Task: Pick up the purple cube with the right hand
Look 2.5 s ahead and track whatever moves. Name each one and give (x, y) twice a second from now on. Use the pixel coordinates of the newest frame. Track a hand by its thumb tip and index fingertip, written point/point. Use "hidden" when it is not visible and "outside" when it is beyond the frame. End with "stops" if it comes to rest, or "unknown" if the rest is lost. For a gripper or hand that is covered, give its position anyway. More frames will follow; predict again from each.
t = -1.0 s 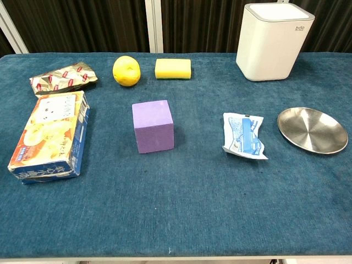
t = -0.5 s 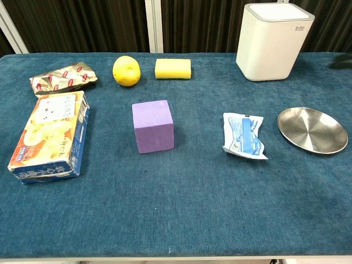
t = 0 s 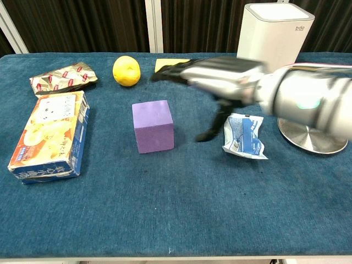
purple cube: (153, 127) (151, 127) (173, 109) (215, 77) (227, 90) (227, 90)
right robot hand: (197, 139)/(152, 79) (157, 158)/(118, 109) (171, 131)/(153, 97) (210, 96)/(198, 59) (222, 110)/(207, 65) (227, 112)/(207, 61)

